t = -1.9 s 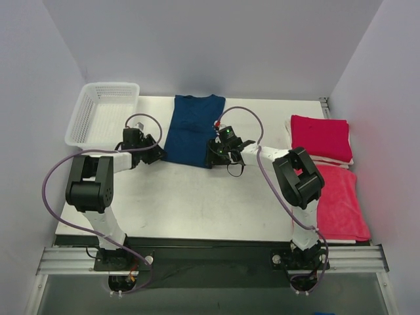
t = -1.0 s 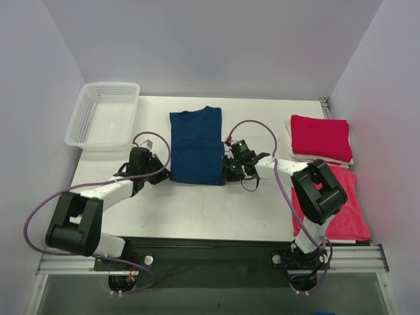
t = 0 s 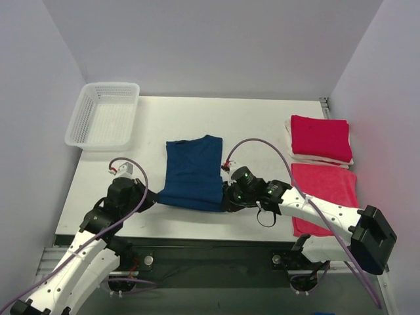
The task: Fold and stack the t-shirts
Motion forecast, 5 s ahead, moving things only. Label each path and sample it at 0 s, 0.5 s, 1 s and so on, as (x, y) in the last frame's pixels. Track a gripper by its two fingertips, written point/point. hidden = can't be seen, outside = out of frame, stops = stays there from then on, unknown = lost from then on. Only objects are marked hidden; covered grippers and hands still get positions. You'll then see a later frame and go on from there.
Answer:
dark blue t-shirt: (193, 175) (192, 173) (191, 173) (190, 171) (188, 173) (186, 173) (186, 170) (186, 166) (187, 164) stops
robot's left gripper: (157, 195)/(158, 195) (155, 193)/(156, 193) (153, 194)/(153, 194) (151, 185)/(152, 185) (148, 186)/(148, 186) (149, 184)/(150, 184) (150, 168)/(151, 168) (155, 151)/(156, 151) (159, 146)/(160, 145) (162, 126)/(170, 121) (161, 130)/(170, 126)
robot's right gripper: (221, 206)/(221, 206) (218, 202)/(219, 202) (217, 202)/(217, 202) (215, 194)/(215, 194) (212, 202)/(212, 202) (209, 192)/(209, 191) (211, 172)/(211, 172) (212, 156)/(212, 156) (211, 149)/(211, 149) (213, 134)/(219, 133) (204, 150)/(211, 148)

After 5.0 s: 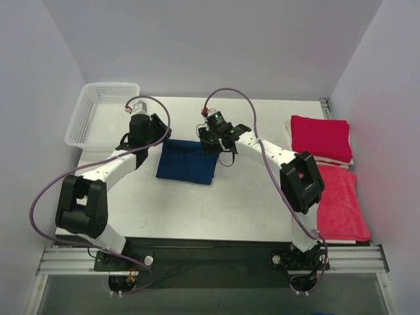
dark blue t-shirt: (188, 161) (188, 161) (188, 161) (188, 161) (188, 161) (188, 161) (188, 160) (187, 161) (195, 161) (222, 157) (255, 144)
robot's left gripper: (161, 133)/(170, 128) (170, 145)/(177, 142) (173, 133)/(180, 129) (174, 136)/(180, 133) (168, 119)/(175, 116) (157, 129)/(164, 125) (151, 151)/(158, 146) (156, 165)/(163, 161) (156, 166)/(163, 161) (150, 163)/(157, 158) (151, 163)/(158, 158)
robot's right gripper: (203, 151)/(209, 149) (194, 156)/(200, 154) (199, 139)/(205, 138) (207, 142)/(212, 142) (225, 142)/(240, 144) (219, 159)/(235, 162) (204, 153)/(216, 157) (201, 155)/(211, 158) (210, 159)/(211, 159) (243, 158)/(244, 158) (268, 134)/(270, 134)

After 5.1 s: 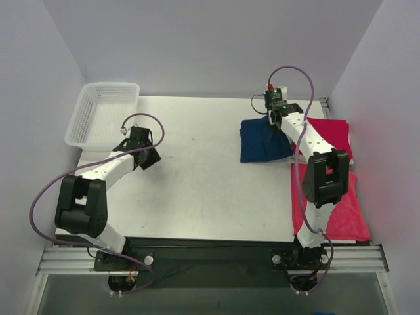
dark blue t-shirt: (264, 140) (278, 135) (289, 130) (299, 128) (309, 131) (316, 130) (321, 130) (323, 131) stops
robot's left gripper: (151, 164)/(159, 159) (152, 165)/(160, 161) (153, 166)/(160, 161) (153, 165)/(160, 161) (154, 166)/(161, 161) (156, 165)/(163, 161) (159, 164)/(166, 160) (163, 161)/(173, 156) (163, 163)/(181, 157) (157, 163)/(177, 159) (151, 160)/(172, 158)
robot's right gripper: (277, 127)/(278, 127) (291, 120)/(292, 120) (299, 112)/(300, 112) (316, 110)/(317, 110) (337, 124)/(338, 124) (344, 123)/(345, 123) (341, 128)/(355, 127) (327, 116)/(344, 116) (280, 141)/(301, 142) (252, 151)/(275, 150) (247, 156)/(269, 154)

